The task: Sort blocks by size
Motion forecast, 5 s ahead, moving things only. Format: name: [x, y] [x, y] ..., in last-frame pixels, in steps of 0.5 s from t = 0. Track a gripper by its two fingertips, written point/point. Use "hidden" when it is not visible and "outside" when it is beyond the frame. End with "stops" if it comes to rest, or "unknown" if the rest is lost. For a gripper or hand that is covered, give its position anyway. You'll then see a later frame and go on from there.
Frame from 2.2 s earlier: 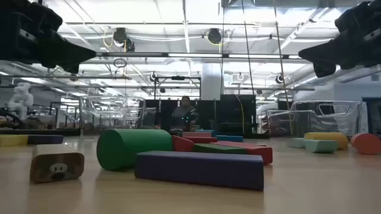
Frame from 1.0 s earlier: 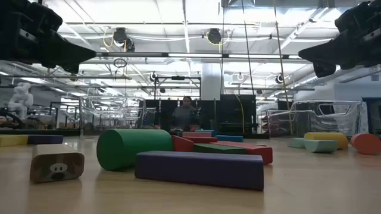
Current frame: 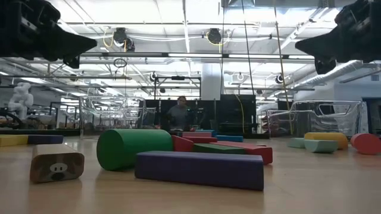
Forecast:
small dark purple flat block: [45, 140] [45, 140] [45, 140] [48, 139] [50, 139] [51, 139] [51, 139] [49, 139] [66, 113] [108, 73] [125, 84]
robot's left gripper: [97, 44]/[96, 44] [92, 72]/[88, 67] [72, 96]/[65, 88] [54, 132]/[45, 131] [63, 136]/[48, 138] [80, 118]/[68, 120] [65, 131]/[53, 138] [56, 142]/[49, 145] [74, 119]/[70, 120] [118, 67]/[118, 67] [128, 84]/[131, 84]
robot's right gripper: [295, 45]/[295, 45] [285, 58]/[283, 65] [276, 63]/[274, 72] [274, 79]/[272, 86] [274, 82]/[272, 89] stops

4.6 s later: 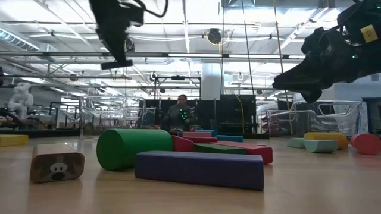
small dark purple flat block: [117, 64] [127, 89] [128, 110] [128, 124] hidden hidden hidden hidden hidden hidden hidden
robot's left gripper: [123, 66]/[125, 66] [131, 91]/[134, 91] [127, 117]/[129, 118] [123, 121]/[128, 123] [118, 106]/[121, 108] [98, 77]/[100, 77] [68, 73]/[65, 69] [36, 98]/[23, 96] [22, 125]/[8, 127] [12, 136]/outside [8, 146]/outside
robot's right gripper: [273, 81]/[272, 85] [274, 84]/[273, 88] [277, 94]/[277, 97] [278, 95]/[277, 98] [276, 91]/[275, 94] [276, 91]/[276, 95] [276, 91]/[276, 95] [276, 91]/[275, 95] [275, 88]/[274, 91] stops

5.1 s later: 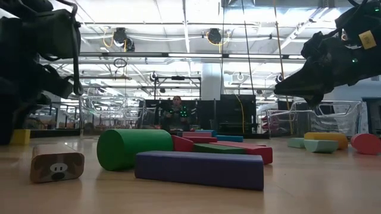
yellow rectangular block: [11, 137] [41, 109] [80, 83] [117, 92] [122, 119] [121, 127] hidden hidden hidden hidden hidden
robot's left gripper: [8, 145]/[2, 146] [41, 121]/[39, 122] [94, 78]/[93, 78] [123, 96]/[123, 96] [126, 122]/[126, 123] [126, 124]/[126, 125] [119, 104]/[119, 104] [100, 80]/[100, 80] [70, 45]/[70, 45] [20, 73]/[20, 73] outside
robot's right gripper: [274, 88]/[274, 91] [274, 87]/[273, 90] [274, 86]/[273, 90] [274, 87]/[273, 90] [276, 93]/[275, 96] [276, 93]/[275, 96] [276, 93]/[275, 95] [276, 94]/[276, 97] [277, 95]/[276, 98] stops

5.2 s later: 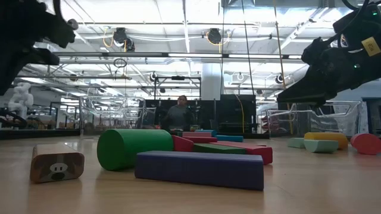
yellow flat block: hidden hidden hidden hidden hidden hidden [8, 140] [69, 100] [115, 71] [122, 91] [128, 111]
robot's left gripper: outside outside outside [15, 117]/outside outside outside outside [69, 102]/[63, 102] [113, 75]/[113, 75] [123, 89]/[124, 90] [124, 114]/[124, 114]

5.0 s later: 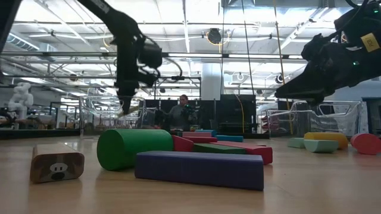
pink rectangular block: [197, 135] [197, 135] [197, 135] [197, 135] [197, 135] [197, 135] [196, 134] [195, 133] [189, 119] [184, 105] [182, 99]
robot's left gripper: [124, 114]/[124, 114] [119, 122]/[119, 124] [124, 121]/[125, 124] [142, 95]/[144, 96] [160, 71]/[162, 70] [165, 77]/[167, 76] [164, 81]/[166, 81] [164, 98]/[165, 100] [167, 95]/[166, 97] [174, 104]/[173, 107] [175, 104]/[175, 105]
robot's right gripper: [276, 92]/[275, 95] [274, 87]/[273, 90] [262, 81]/[261, 83] [231, 93]/[232, 92] [207, 117]/[208, 114] [209, 142]/[209, 136] [206, 141]/[206, 139] [204, 135]/[204, 134] [194, 108]/[195, 108] [190, 104]/[190, 104] [190, 104]/[191, 104]

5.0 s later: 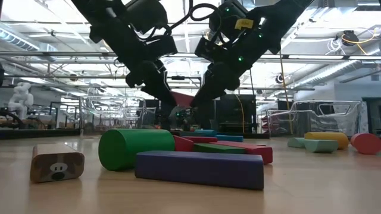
pink rectangular block: [182, 99] [178, 86] [161, 80] [139, 84] [120, 88] [115, 99] [108, 117] [101, 135] stops
teal rectangular block: [193, 134] [193, 134] [193, 134] [193, 134] [193, 134] [193, 134] [192, 134] [190, 134] [175, 104] [168, 78] [165, 73]
robot's left gripper: [175, 104]/[175, 105] [171, 89]/[172, 90] [157, 66]/[158, 67] [124, 67]/[126, 68] [114, 94]/[116, 94] [109, 98]/[112, 99] [112, 100]/[115, 101] [126, 94]/[128, 94] [136, 86]/[135, 86] [147, 69]/[144, 70] [161, 72]/[158, 73]
robot's right gripper: [190, 104]/[191, 104] [203, 113]/[206, 110] [205, 118]/[209, 115] [198, 124]/[203, 121] [190, 115]/[196, 114] [193, 141]/[200, 140] [194, 142]/[198, 141] [191, 138]/[192, 137] [179, 90]/[180, 90] [176, 83]/[177, 83] [171, 79]/[172, 80]

